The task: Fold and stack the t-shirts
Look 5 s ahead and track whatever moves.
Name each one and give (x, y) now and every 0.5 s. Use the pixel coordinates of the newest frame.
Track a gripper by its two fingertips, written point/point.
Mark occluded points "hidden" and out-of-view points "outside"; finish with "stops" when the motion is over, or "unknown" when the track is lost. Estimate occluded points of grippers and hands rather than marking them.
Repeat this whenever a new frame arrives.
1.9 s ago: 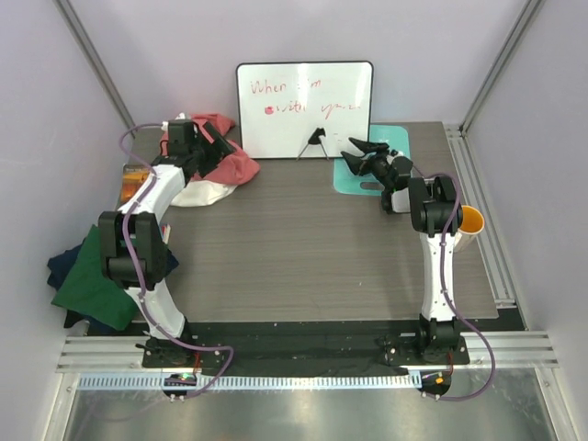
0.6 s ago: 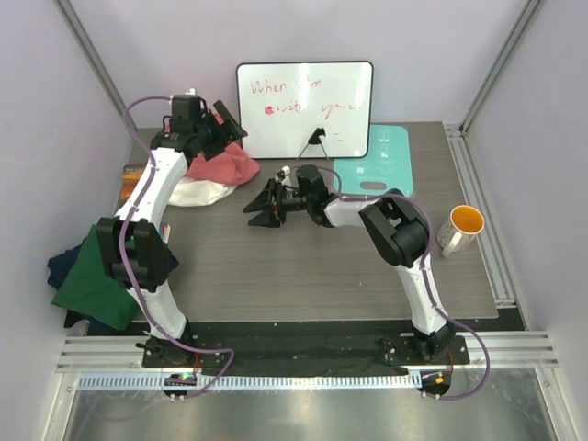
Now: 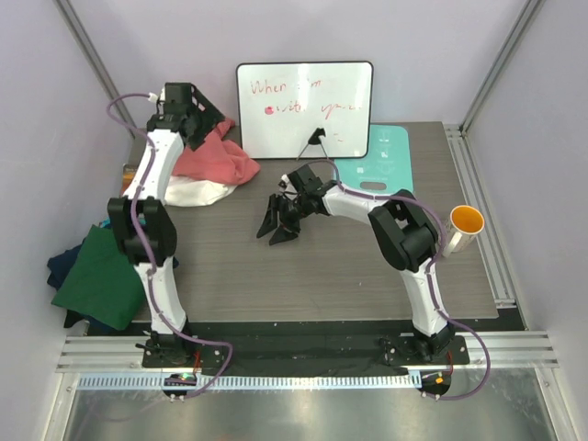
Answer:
red t-shirt: (211, 154) (211, 154) (211, 154) (213, 156) (209, 143) (228, 164) (252, 234) (258, 255) (256, 255) (255, 263) (252, 258)
robot's left gripper: (206, 140)/(223, 120) (204, 158)/(222, 140) (212, 173)/(230, 156) (224, 172)/(225, 172) (207, 133)/(208, 133) (212, 98)/(212, 98) (250, 235)/(250, 235) (220, 247)/(243, 240) (228, 235)/(251, 232) (227, 271)/(239, 270) (226, 266)/(226, 266)
robot's right gripper: (259, 236)/(270, 242) (268, 240)/(281, 245) (274, 245)/(286, 250) (287, 241)/(300, 245) (293, 253)/(307, 257) (306, 229)/(321, 233) (344, 195)/(358, 202) (334, 225)/(349, 233) (291, 227)/(308, 232) (274, 228)/(292, 232) (288, 243)/(288, 243)

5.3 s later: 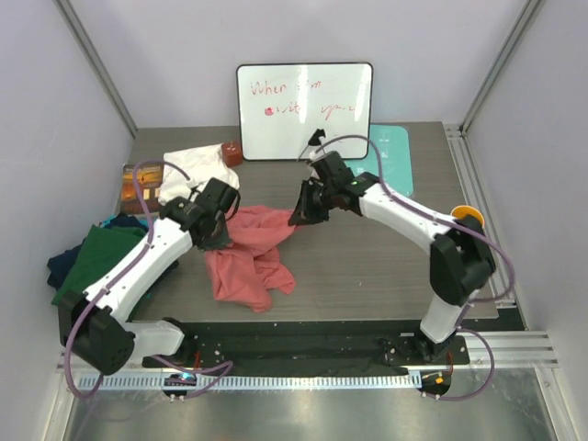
red t-shirt: (250, 255) (250, 177) (269, 174) (299, 231) (288, 250) (287, 247) stops
robot's left gripper: (217, 245)/(217, 245) (184, 152)/(184, 151) (191, 137)/(191, 137) (237, 208)/(237, 208) (227, 232)/(231, 231) (189, 202)/(215, 197) (192, 219)/(215, 214) (196, 224)/(218, 219) (197, 232)/(219, 227) (200, 232)/(223, 227) (228, 251)/(249, 248)
robot's right gripper: (292, 223)/(292, 223) (297, 143)/(297, 143) (336, 99)/(336, 99) (338, 168)/(339, 168) (310, 207)/(312, 208) (306, 170)/(318, 177) (324, 206)/(338, 210) (321, 219)/(335, 221) (315, 214)/(328, 215) (323, 216)/(323, 216) (322, 215)/(322, 215)

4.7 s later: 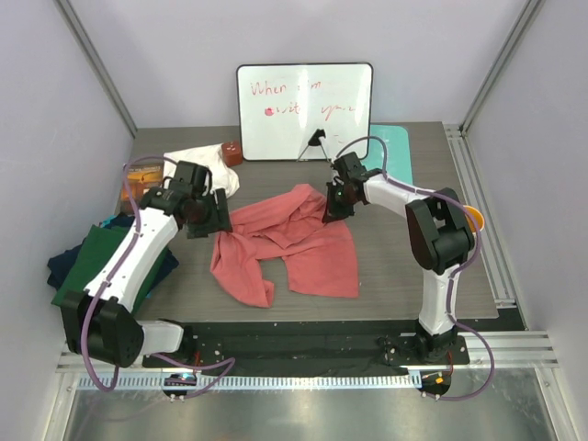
red t-shirt: (287, 244) (287, 244) (288, 244) (288, 240) (287, 232) (285, 217) (322, 203) (317, 260) (305, 264) (304, 262) (306, 224)
robot's left gripper: (210, 235)/(232, 230) (233, 250)/(254, 248) (247, 249)/(256, 248) (246, 225)/(246, 225) (202, 181)/(202, 181) (134, 161)/(134, 161) (88, 167)/(88, 167) (191, 181)/(191, 181) (208, 207)/(208, 207) (212, 201)/(212, 201) (169, 154)/(169, 154)
robot's right gripper: (325, 221)/(325, 221) (321, 215)/(321, 215) (321, 219)/(321, 219) (324, 220)/(324, 220) (346, 179)/(346, 179) (399, 125)/(399, 125) (573, 85)/(573, 85) (386, 118)/(386, 118) (368, 151)/(368, 151) (368, 157)/(368, 157) (433, 121)/(433, 121)

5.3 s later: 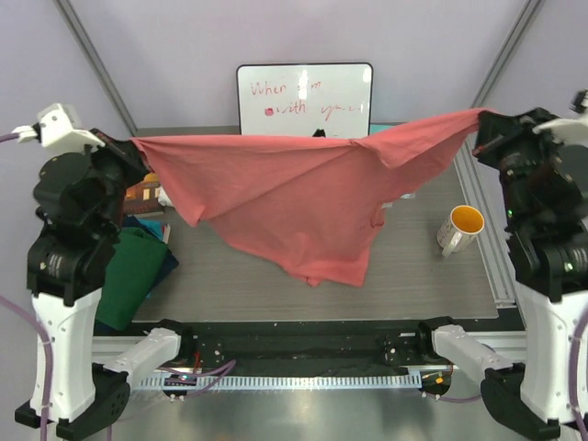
red t-shirt: (309, 191) (318, 197) (317, 233) (316, 260) (317, 265) (317, 265) (317, 265) (317, 265) (317, 266) (316, 265) (312, 244)
robot's left gripper: (136, 140)/(136, 140) (96, 159)/(96, 159) (107, 169)/(107, 169) (207, 219)/(207, 219) (208, 215)/(210, 214) (204, 204)/(215, 200) (211, 225)/(218, 222) (214, 229)/(221, 226) (217, 230)/(221, 229) (219, 223)/(219, 223) (181, 144)/(181, 144)
robot's right gripper: (485, 111)/(485, 111) (559, 130)/(559, 130) (570, 104)/(570, 104) (406, 140)/(406, 140) (397, 153)/(397, 153) (395, 153)/(395, 153) (390, 154)/(390, 154) (390, 161)/(390, 161) (390, 163)/(390, 163) (392, 164)/(392, 164) (442, 136)/(442, 136)

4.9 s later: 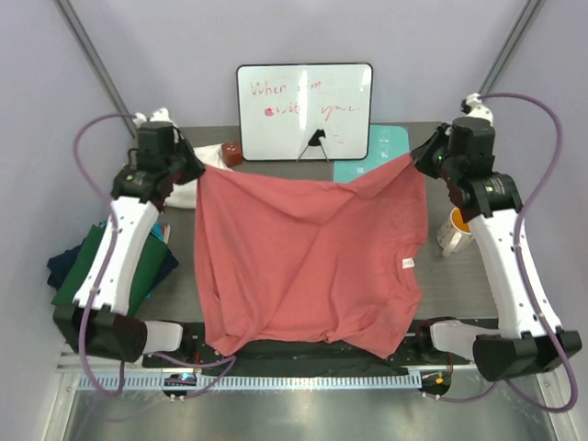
red t-shirt: (311, 257) (316, 222) (323, 222) (320, 246) (310, 269) (306, 266) (303, 262) (300, 256) stops
robot's left gripper: (203, 166)/(203, 166) (140, 155)/(140, 155) (76, 159)/(76, 159) (163, 156)/(163, 156) (206, 212)/(206, 212) (213, 188)/(213, 188) (209, 185)/(209, 185) (200, 183)/(204, 182) (182, 190)/(196, 187) (172, 196)/(187, 191) (175, 206)/(189, 201)
robot's right gripper: (416, 152)/(416, 152) (530, 112)/(530, 112) outside (461, 81)/(461, 81) (380, 167)/(380, 167) (368, 167)/(368, 167) (366, 161)/(366, 161) (366, 155)/(366, 155) (361, 158)/(370, 162) (348, 157)/(361, 162) (334, 179)/(346, 184)

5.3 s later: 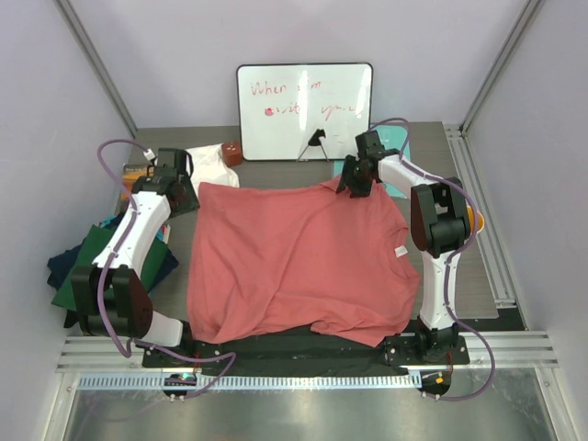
robot's left gripper: (177, 213)/(191, 208) (178, 215)/(191, 210) (178, 216)/(192, 211) (179, 216)/(192, 211) (183, 214)/(197, 209) (197, 190)/(210, 185) (200, 187)/(213, 184) (208, 182)/(208, 182) (204, 174)/(204, 174) (198, 165)/(198, 165) (194, 171)/(194, 171)
robot's right gripper: (338, 191)/(350, 196) (338, 193)/(350, 197) (337, 186)/(348, 190) (342, 189)/(343, 189) (342, 188)/(342, 188) (344, 171)/(344, 171) (344, 174)/(345, 174) (343, 179)/(344, 179) (345, 184)/(345, 184) (350, 149)/(351, 149) (349, 156)/(349, 156)

